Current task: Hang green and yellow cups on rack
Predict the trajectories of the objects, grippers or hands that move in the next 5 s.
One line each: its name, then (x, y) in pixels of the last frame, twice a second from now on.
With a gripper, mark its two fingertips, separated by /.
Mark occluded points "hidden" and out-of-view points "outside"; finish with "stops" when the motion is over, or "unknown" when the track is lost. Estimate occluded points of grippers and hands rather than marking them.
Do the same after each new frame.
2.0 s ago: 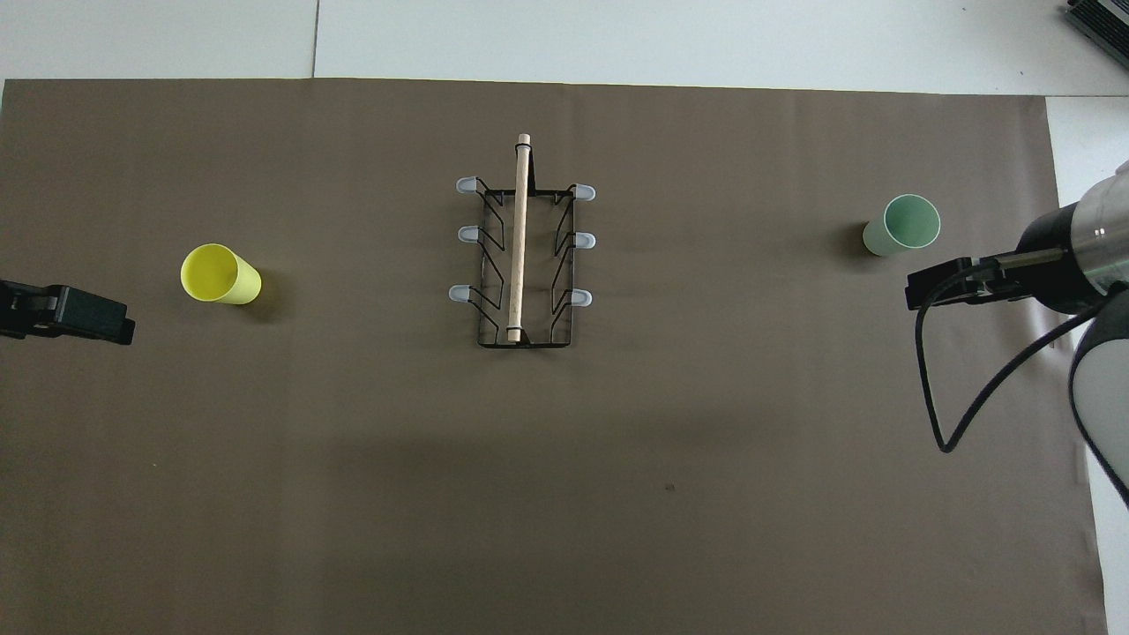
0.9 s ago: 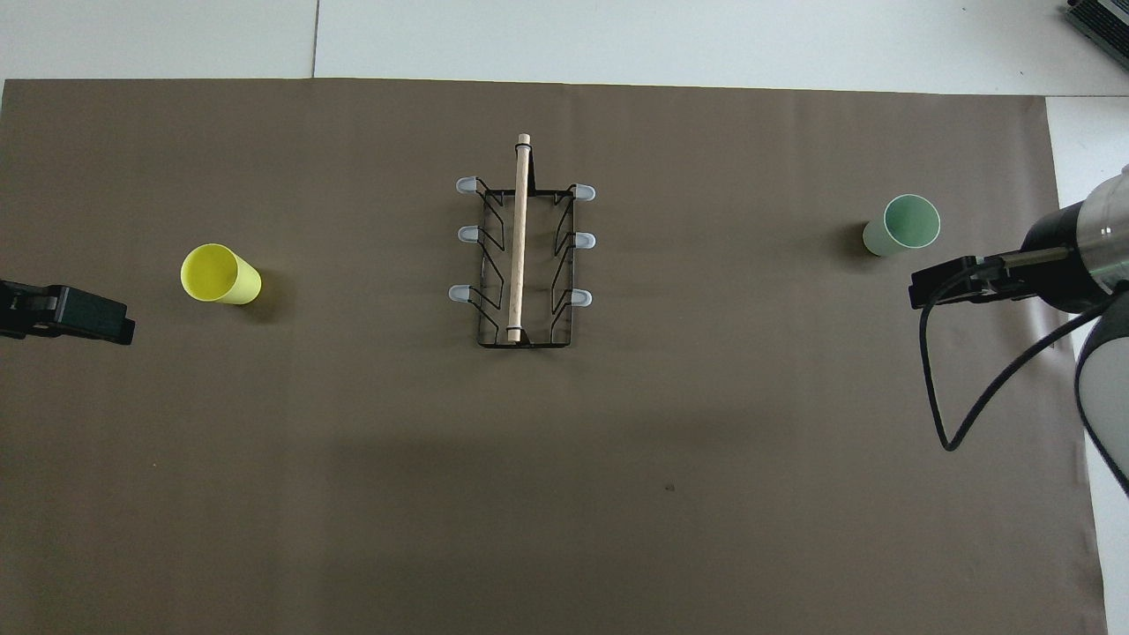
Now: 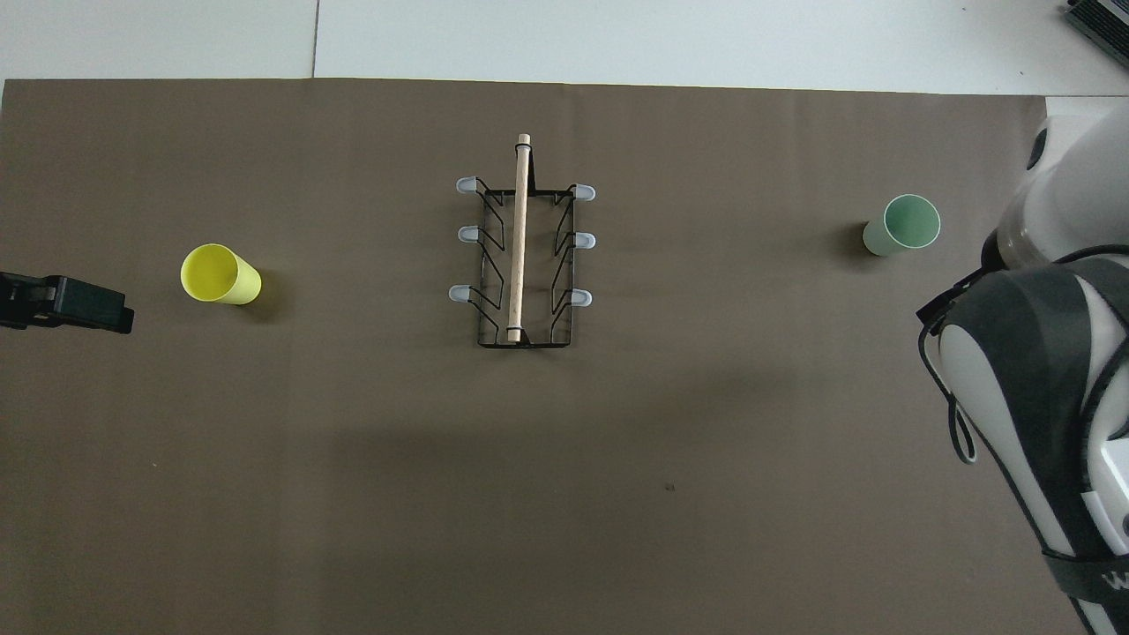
green cup: (901, 226) (901, 226) (901, 226) (901, 226) (901, 226) (901, 226) (907, 229) (923, 236) (932, 230) (933, 223) (940, 217)
robot's left gripper: (120, 321)/(22, 320) (92, 297)/(6, 309) (101, 257)/(35, 284) (109, 268)/(82, 324) (81, 283)/(93, 350) (126, 324)/(159, 375) (163, 286)/(203, 333) (164, 284)/(206, 329) (173, 273)/(215, 319) (195, 265)/(238, 308) (213, 254)/(257, 297)
robot's right gripper: (1025, 268)/(946, 316) (969, 226)/(932, 296) (927, 218)/(922, 287) (855, 215)/(873, 276) (852, 214)/(874, 271) (858, 217)/(882, 272) (872, 216)/(901, 269) (890, 214)/(922, 265) (903, 213)/(929, 248) (903, 207)/(929, 242) (907, 197)/(929, 236)

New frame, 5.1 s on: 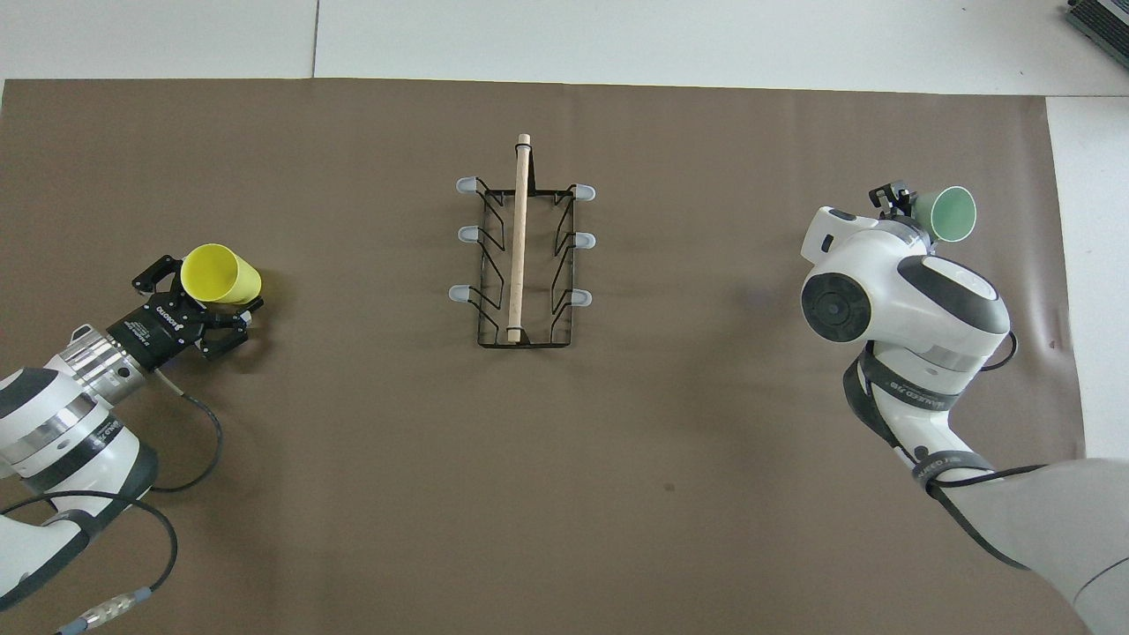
yellow cup: (220, 275) (222, 272) (213, 265) (181, 253) (142, 242) (115, 233) (91, 230) (97, 230) (133, 237) (153, 245) (162, 249)
green cup: (942, 215) (931, 220) hidden (807, 203) (750, 181) (683, 186) (636, 230) (600, 261) (590, 266) (586, 258) (584, 255)
robot's left gripper: (214, 253)/(259, 295) (233, 251)/(264, 279) (224, 236)/(253, 268) (199, 229)/(218, 270) (146, 200)/(150, 245) (116, 195)/(101, 237) (98, 192)/(70, 232) (97, 191)/(60, 234) (138, 195)/(100, 239) (154, 204)/(115, 248) (155, 210)/(116, 254)
robot's right gripper: (912, 195)/(930, 237) (887, 202)/(887, 250) (864, 201)/(839, 250) (831, 190)/(793, 233) (758, 158)/(718, 198) (687, 160)/(640, 187) (669, 211)/(625, 232) (615, 247)/(573, 266) (610, 249)/(568, 270) (606, 240)/(563, 259) (605, 241)/(563, 261)

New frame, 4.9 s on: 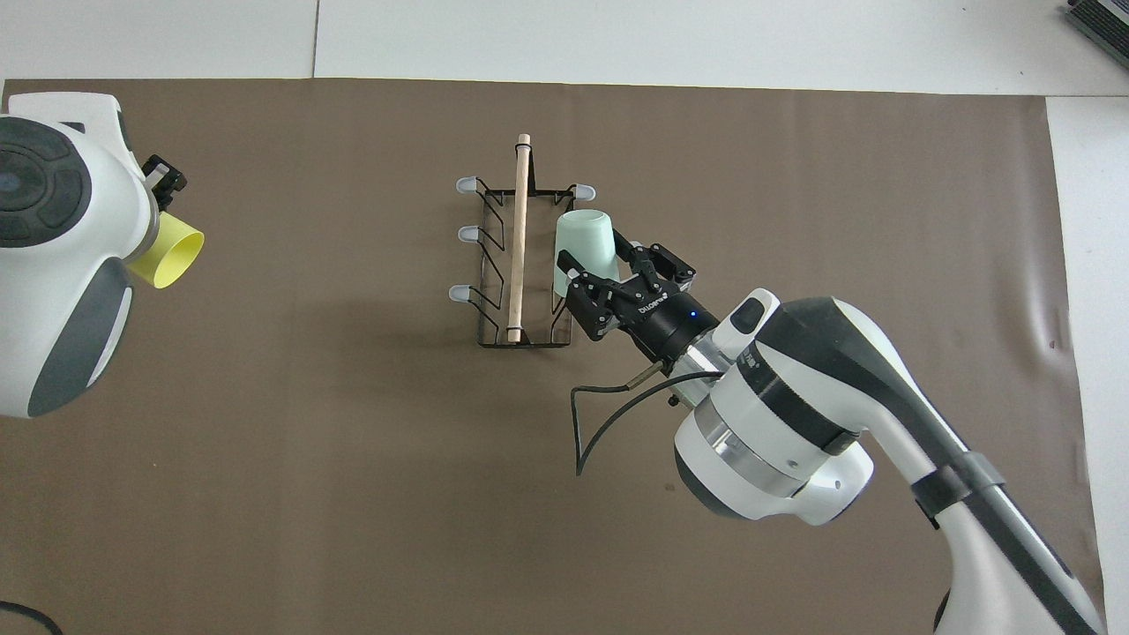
yellow cup: (162, 249) (162, 252) (175, 259) (217, 263) hidden (339, 275) (347, 275) (388, 270) (420, 279) (434, 290) (438, 292)
green cup: (584, 254) (581, 263) (571, 291) (579, 303) stops
robot's left gripper: (155, 210)/(116, 254) (156, 213)/(118, 257) (151, 222)/(117, 269) (232, 228)/(205, 277) (295, 242)/(267, 289) (350, 253)/(317, 296) (364, 253)/(332, 295) (404, 250)/(373, 291) (419, 244)/(392, 286) (436, 264)/(409, 305) (440, 263)/(415, 305)
robot's right gripper: (605, 240)/(563, 259) (598, 249)/(557, 268) (592, 279)/(553, 303) (600, 289)/(563, 313) (609, 294)/(560, 326) (627, 311)/(577, 339) (672, 306)/(620, 337) (741, 243)/(689, 288) (816, 174)/(774, 235) (889, 147)/(870, 223) (955, 168)/(950, 249)

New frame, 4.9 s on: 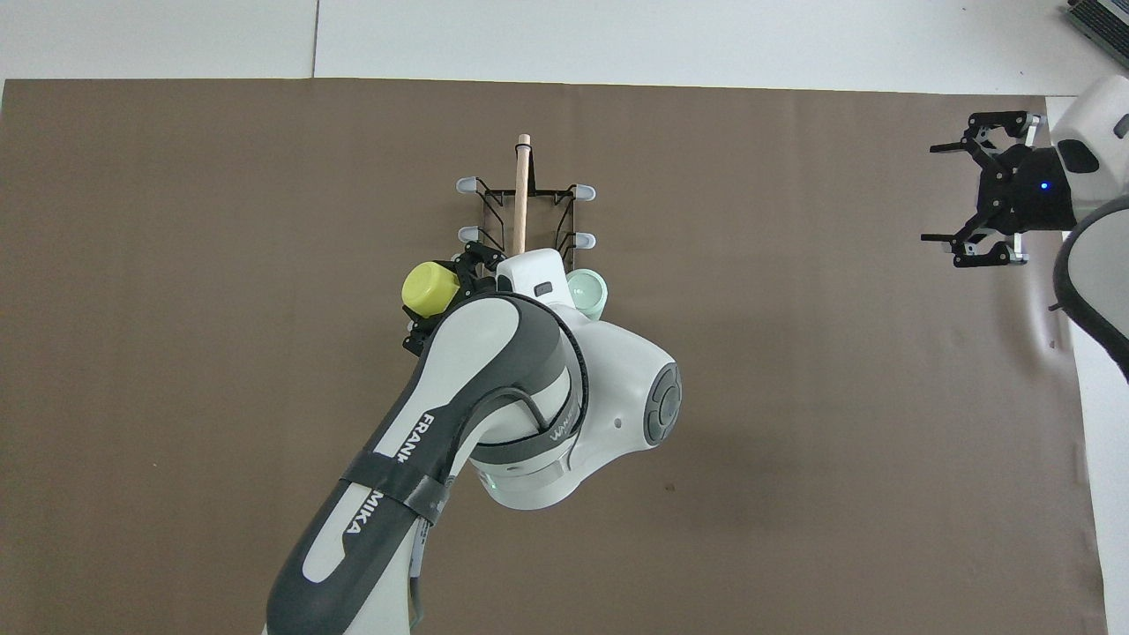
yellow cup: (436, 293) (444, 291) (468, 296) hidden (473, 298) stops
robot's left gripper: (437, 264)/(411, 306) (445, 261)/(421, 303) (457, 247)/(421, 312) (429, 199)/(389, 267) (337, 135)/(295, 205) (243, 119)/(188, 180) (158, 151)/(83, 195) (179, 247)/(86, 258) (161, 319)/(60, 317) (132, 317)/(27, 316) (131, 321)/(26, 319)
robot's right gripper: (947, 158)/(939, 238) (963, 209)/(949, 289) (1001, 275)/(957, 338) (999, 337)/(918, 372) (955, 366)/(866, 375) (998, 350)/(907, 351) (1041, 313)/(946, 311) (1049, 307)/(954, 304) stops

